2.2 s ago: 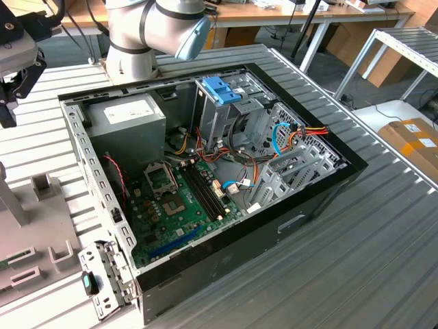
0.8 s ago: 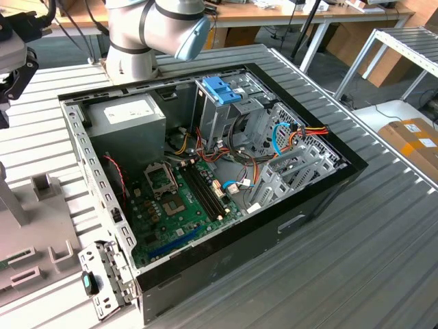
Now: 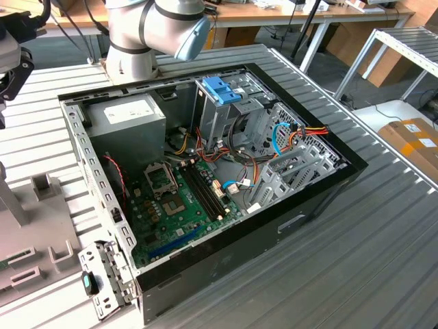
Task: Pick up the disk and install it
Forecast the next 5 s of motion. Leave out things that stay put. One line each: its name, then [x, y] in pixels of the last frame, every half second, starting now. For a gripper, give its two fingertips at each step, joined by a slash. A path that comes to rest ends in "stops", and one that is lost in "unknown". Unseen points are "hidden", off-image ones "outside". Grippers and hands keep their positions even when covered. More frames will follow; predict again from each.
gripper: [3, 131]/[3, 131] [1, 132]/[0, 132] outside outside outside outside outside outside outside outside outside

